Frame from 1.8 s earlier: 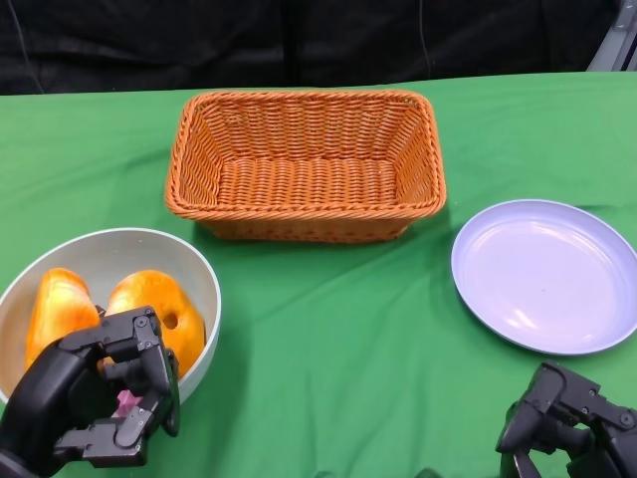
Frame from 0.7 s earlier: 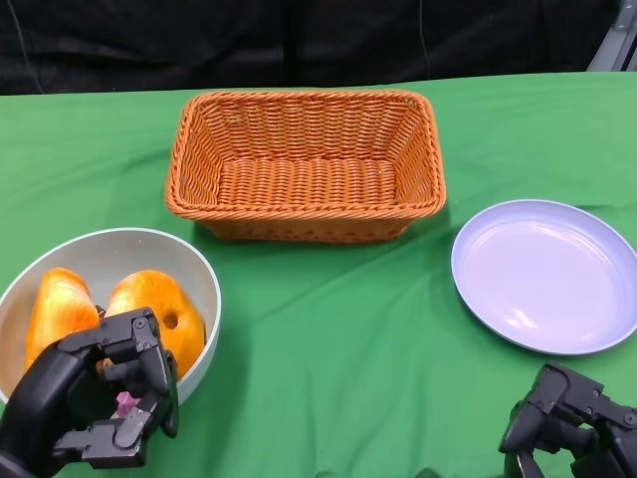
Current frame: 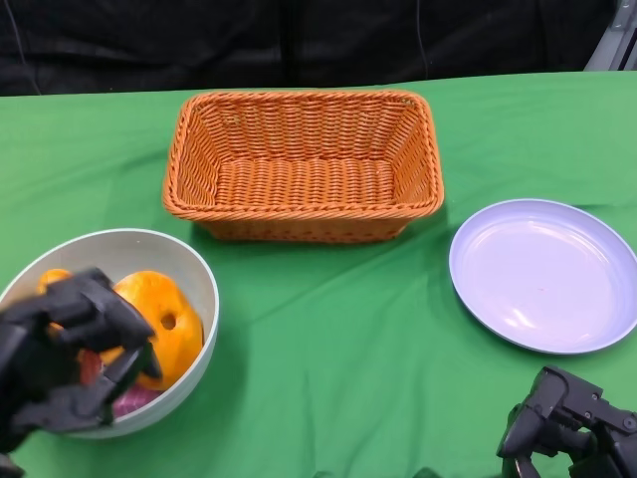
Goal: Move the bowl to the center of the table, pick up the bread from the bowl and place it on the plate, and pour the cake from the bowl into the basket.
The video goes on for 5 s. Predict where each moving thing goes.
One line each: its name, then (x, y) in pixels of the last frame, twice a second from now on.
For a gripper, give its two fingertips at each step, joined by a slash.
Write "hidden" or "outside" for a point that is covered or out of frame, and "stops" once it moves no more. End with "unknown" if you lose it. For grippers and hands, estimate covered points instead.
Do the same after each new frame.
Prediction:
grey bowl: (105, 333) (105, 333) (105, 333) (105, 333) (105, 333) (105, 333) (111, 333) (138, 338) (181, 346) (227, 350) (273, 351)
small golden bread: (151, 329) (151, 329) (151, 329) (151, 329) (151, 329) (151, 329) (158, 329) (186, 333) (228, 338) (271, 339) (312, 338)
large ring-shaped bread: (59, 332) (59, 332) (59, 332) (59, 332) (59, 332) (59, 332) (66, 334) (93, 341) (135, 354) (179, 362) (224, 365)
pink striped cake: (137, 386) (137, 386) (137, 386) (137, 386) (137, 386) (137, 386) (146, 387) (176, 392) (221, 400) (268, 402) (310, 401)
salmon-coloured cake: (99, 366) (99, 366) (99, 366) (99, 366) (99, 366) (99, 366) (107, 368) (133, 373) (176, 381) (222, 386) (264, 386)
chocolate striped cake: hidden (95, 334) (95, 334) (95, 334) (95, 334) (95, 334) (101, 336) (128, 344) hidden hidden hidden
left gripper: (145, 349)/(152, 334) (99, 314)/(99, 220) outside outside outside outside (35, 263)/(24, 243) (70, 273)/(64, 255) (103, 282)/(99, 270) (139, 289)/(136, 282) (175, 291)/(175, 285)
right gripper: (535, 476)/(509, 476) (535, 476)/(510, 476) (527, 476)/(503, 476) (526, 476)/(501, 476) (525, 476)/(499, 476) (523, 476)/(497, 476) (520, 476)/(495, 476) (520, 476)/(494, 476) (515, 476)/(490, 476) (508, 476)/(484, 476) (502, 476)/(478, 476)

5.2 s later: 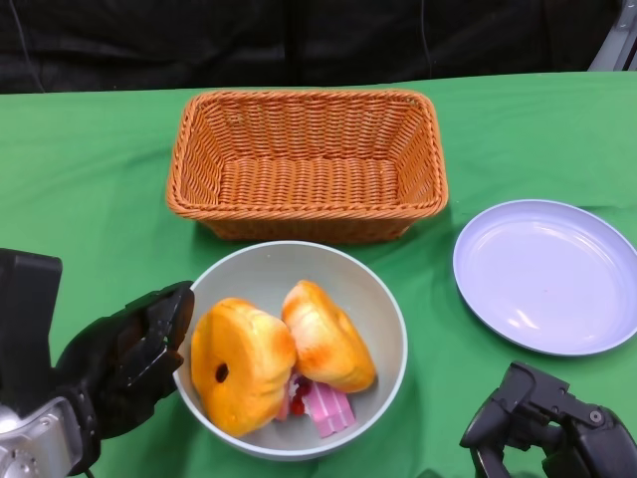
grey bowl: (290, 351) (318, 352) (332, 352) stops
small golden bread: (327, 338) (355, 339) (369, 340) (367, 340) (367, 340) (367, 340) (367, 340) (367, 340) (367, 340) (369, 335) (361, 334)
large ring-shaped bread: (242, 365) (270, 366) (283, 364) stops
pink striped cake: (324, 400) (354, 401) (367, 401) (366, 400) (366, 400) (366, 400) (366, 400) (366, 400) (366, 400) hidden hidden
salmon-coloured cake: (280, 385) (308, 387) (321, 386) stops
left gripper: (190, 292)/(190, 284) (219, 294)/(218, 283) (221, 297)/(211, 266) (182, 309)/(167, 251) (145, 318)/(148, 267) (115, 320)/(132, 302) (107, 322)/(129, 319) (114, 322)/(137, 318) (119, 322)/(142, 317) stops
right gripper: (501, 476)/(477, 476) (500, 476)/(476, 476) (500, 476)/(476, 476) (502, 476)/(478, 476) (501, 461)/(478, 444) (493, 418)/(471, 363) (448, 394)/(429, 290) (390, 369)/(383, 252) (364, 367)/(355, 258) (353, 371)/(342, 282) (339, 375)/(325, 285)

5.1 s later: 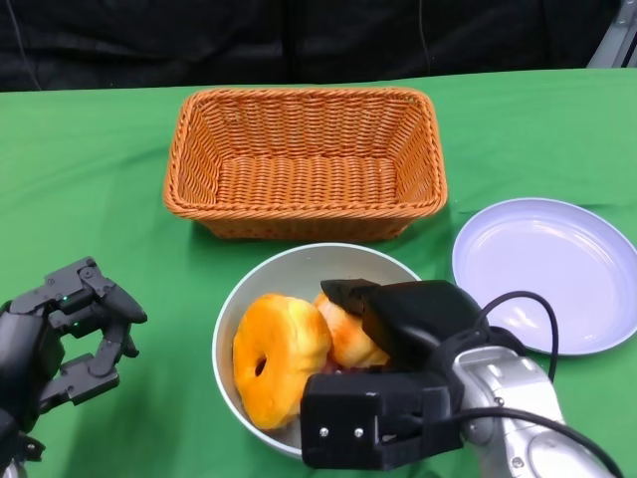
small golden bread: (358, 335) (362, 339) (381, 285) (459, 238) (537, 241) (552, 264) (534, 268) (507, 287) (486, 301) (489, 300) (497, 297)
large ring-shaped bread: (280, 360) (281, 362) (282, 364) (283, 364) (283, 364) (283, 364) (283, 364) (282, 367) (281, 373) stops
right gripper: (336, 376)/(321, 285) (334, 366)/(316, 294) (351, 306)/(341, 232) (430, 258)/(428, 181) (501, 267)/(507, 195) (515, 286)/(521, 222) (500, 288)/(506, 227) (480, 312)/(479, 246) (465, 336)/(457, 258) (461, 339)/(465, 251) (458, 329)/(476, 229)

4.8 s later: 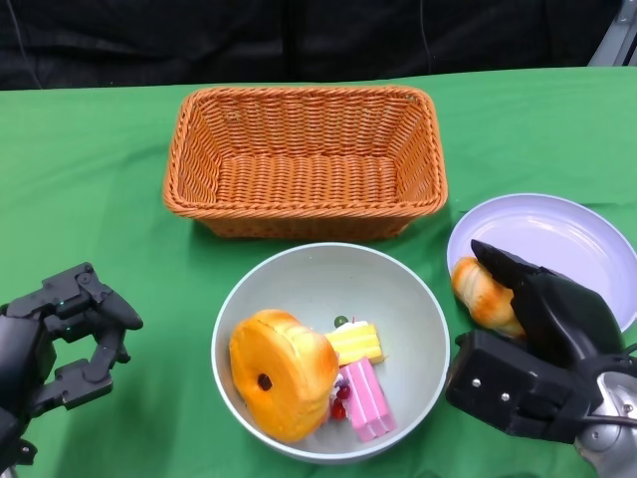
grey bowl: (330, 353) (330, 353) (330, 353) (330, 353) (330, 353) (330, 353) (330, 353) (329, 353) (320, 357) (317, 361) (327, 358)
large ring-shaped bread: (283, 374) (283, 374) (283, 374) (283, 374) (283, 374) (283, 374) (283, 375) (280, 376) (274, 374) (272, 374) (293, 344)
salmon-coloured cake: (320, 386) (320, 386) (320, 386) (320, 386) (320, 386) (320, 386) hidden hidden hidden hidden (336, 358)
yellow striped cake: (350, 345) (350, 345) (350, 345) (350, 345) (350, 345) (350, 345) (350, 345) (350, 345) (346, 349) (348, 354) (368, 339)
left gripper: (116, 328)/(140, 326) (116, 328)/(140, 326) (116, 328)/(141, 327) (119, 328)/(145, 326) (123, 328)/(150, 325) (126, 328)/(152, 325) (126, 329)/(153, 326) (126, 330)/(152, 328) (126, 331)/(153, 329) stops
right gripper: (457, 341)/(472, 243) (460, 312)/(484, 208) (433, 310)/(455, 196) (380, 335)/(388, 209) (317, 371)/(306, 235) (287, 360)/(276, 244) (277, 380)/(264, 277) (281, 406)/(267, 301) (272, 404)/(261, 299) (272, 399)/(258, 306) (294, 365)/(284, 283)

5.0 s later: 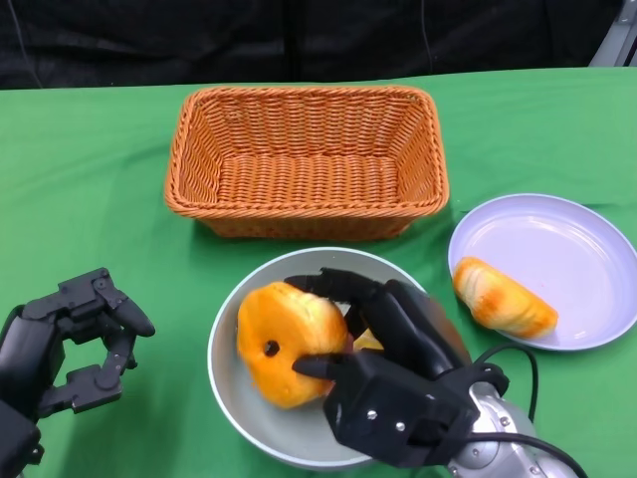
large ring-shaped bread: (293, 344) (322, 272) (357, 256) (373, 250) (348, 277) (337, 295) (337, 297) (338, 290) (349, 262) (359, 235) (347, 255)
salmon-coloured cake: (336, 358) (354, 313) (377, 305) (384, 304) (361, 330) (353, 334) (353, 335) (354, 333) (355, 323) (357, 314) (343, 308)
yellow striped cake: (368, 339) (372, 319) (362, 327) (356, 332) stops
right gripper: (294, 365)/(284, 283) (327, 299)/(330, 212) (365, 281)/(374, 200) (383, 273)/(396, 196) (360, 298)/(372, 221) (348, 314)/(356, 239) (347, 316)/(352, 240) (350, 310)/(357, 234) (361, 288)/(378, 213) (372, 265)/(400, 191) (363, 286)/(384, 206)

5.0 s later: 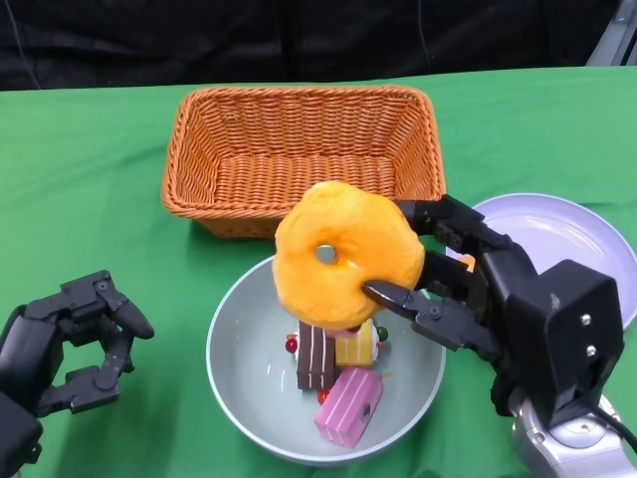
small golden bread: (502, 296) (502, 296) (502, 296) hidden hidden (502, 296) (502, 296) (502, 296) (502, 296) (507, 295) (515, 295)
large ring-shaped bread: (347, 255) (339, 272) (337, 279) (357, 256) (377, 234) (506, 200) (595, 219) (610, 231) (606, 235) (598, 237) (588, 240)
salmon-coloured cake: (343, 308) (364, 330) (383, 387) stops
right gripper: (363, 286)/(384, 206) (354, 298)/(368, 217) (352, 303)/(362, 222) (371, 281)/(389, 204) (390, 259)/(415, 187) (518, 229)/(560, 170) (606, 244)/(629, 193) (621, 253)/(635, 204) (616, 253)/(635, 207) (606, 253)/(635, 209) (596, 253)/(635, 213)

